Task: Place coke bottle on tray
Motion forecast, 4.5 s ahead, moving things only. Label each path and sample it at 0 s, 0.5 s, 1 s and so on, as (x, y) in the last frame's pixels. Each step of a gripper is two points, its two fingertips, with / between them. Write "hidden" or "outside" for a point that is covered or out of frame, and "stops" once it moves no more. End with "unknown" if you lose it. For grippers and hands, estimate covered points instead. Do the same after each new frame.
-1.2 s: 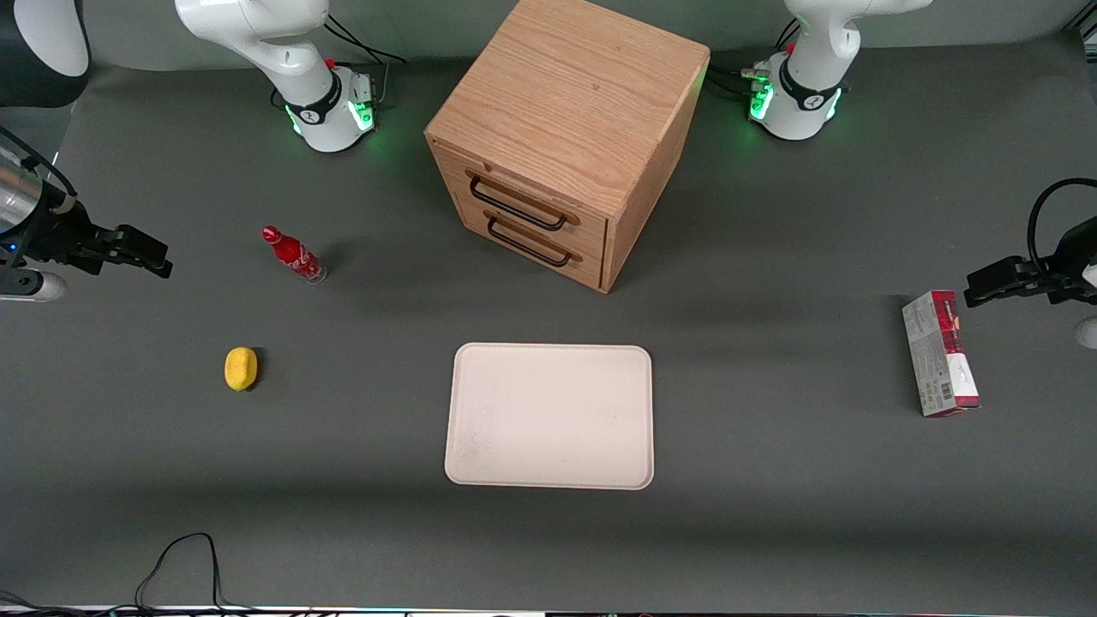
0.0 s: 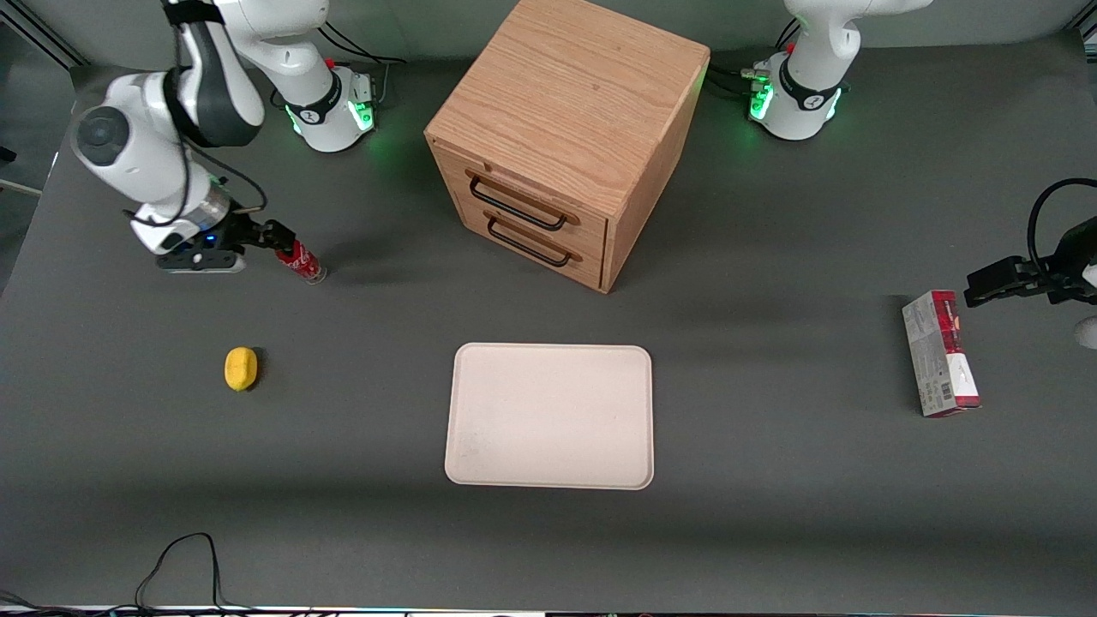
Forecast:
red coke bottle: (295, 255) (295, 255) (288, 261) (267, 279) (303, 322) (376, 368) (415, 396) (455, 424) (473, 437) (473, 437)
left gripper: (297, 247)/(293, 235) (298, 245)/(299, 227) (285, 247)/(288, 225) (255, 262)/(257, 238) (293, 305)/(295, 280) (372, 355)/(374, 330) (415, 386)/(417, 363) (457, 417)/(460, 396) (412, 415)/(415, 396) (259, 355)/(259, 337)

